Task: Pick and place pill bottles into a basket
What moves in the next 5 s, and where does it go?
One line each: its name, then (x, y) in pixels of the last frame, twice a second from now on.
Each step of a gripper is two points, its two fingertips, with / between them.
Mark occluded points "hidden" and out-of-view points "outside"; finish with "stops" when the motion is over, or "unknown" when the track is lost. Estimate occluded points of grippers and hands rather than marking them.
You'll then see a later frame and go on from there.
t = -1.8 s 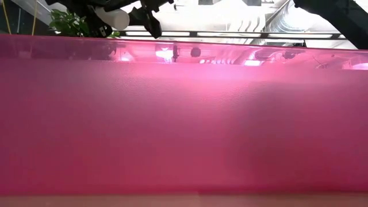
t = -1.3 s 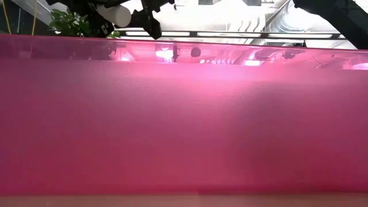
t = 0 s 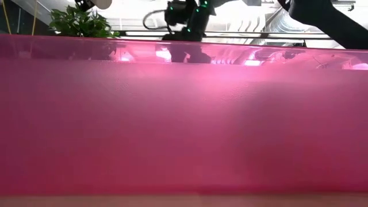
white pill bottle: (99, 0) (95, 6) (112, 6) (125, 24) (154, 34) (165, 45) (172, 57) (177, 68) (181, 75) (199, 66) (221, 115)
robot's left gripper: outside (98, 3)/outside (116, 2)/outside (132, 22)/(121, 0) (161, 28)/(153, 3) (178, 55)/(173, 40) (178, 79)/(170, 70) (191, 71)/(182, 56) (189, 70)/(175, 55) (206, 55)/(189, 33) (227, 91)/(212, 80)
robot's right gripper: (174, 75)/(186, 79) (181, 65)/(191, 71) (194, 25)/(204, 33) (206, 1)/(214, 11) outside/(219, 9) outside/(218, 8) outside outside outside outside outside

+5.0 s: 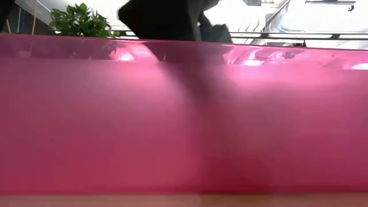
white pill bottle: (221, 115) (220, 113) (230, 123) (234, 126) stops
robot's left gripper: (227, 91)/(212, 80) (222, 85)/(207, 75) (224, 90)/(203, 76) (219, 75)/(198, 60) outside outside outside outside (155, 20)/(157, 12) (166, 55)/(168, 51) (172, 81)/(174, 77)

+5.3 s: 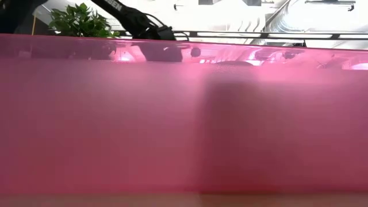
orange pill bottle: hidden hidden hidden hidden hidden hidden hidden hidden hidden (185, 45) (177, 25)
robot's left gripper: (177, 85)/(179, 83) (181, 85)/(185, 82) (190, 98)/(194, 97) (193, 100)/(198, 101) (193, 108)/(198, 109) (192, 112)/(197, 113) (193, 112)/(196, 113) (194, 108)/(197, 107) (202, 75)/(205, 71) (191, 50)/(192, 41) (184, 22)/(183, 9)

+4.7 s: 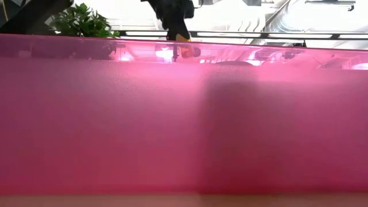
orange pill bottle: (185, 45) (172, 11) hidden hidden hidden (161, 29) (181, 71) (194, 128) (195, 144) stops
robot's left gripper: (188, 39)/(189, 30) (177, 8)/outside outside outside outside (172, 19)/outside (197, 45)/(195, 27) (213, 87)/(216, 83) (213, 91)/(214, 88) (208, 3)/outside outside

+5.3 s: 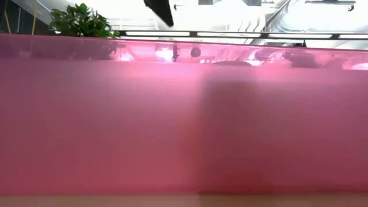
robot's left gripper: (172, 18)/(172, 16) (174, 50)/(177, 49) (186, 80)/(192, 77) (193, 93)/(200, 87) (197, 98)/(204, 93) (196, 99)/(203, 94) (196, 107)/(203, 103) (198, 113)/(203, 109) (199, 110)/(204, 106) (204, 79)/(207, 73) (195, 56)/(198, 49)

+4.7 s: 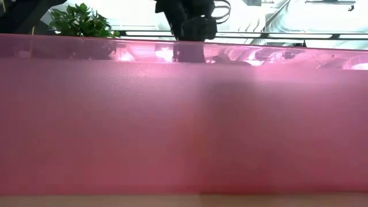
white pill bottle: hidden (190, 51) hidden hidden hidden (141, 0) (145, 2) (149, 21) (143, 63) (144, 92) (145, 109)
robot's left gripper: (202, 68)/(205, 62) (191, 41)/(194, 33) outside outside outside outside outside (160, 14)/outside (156, 71)/(150, 42) (164, 82)/(157, 63) (164, 81)/(152, 63)

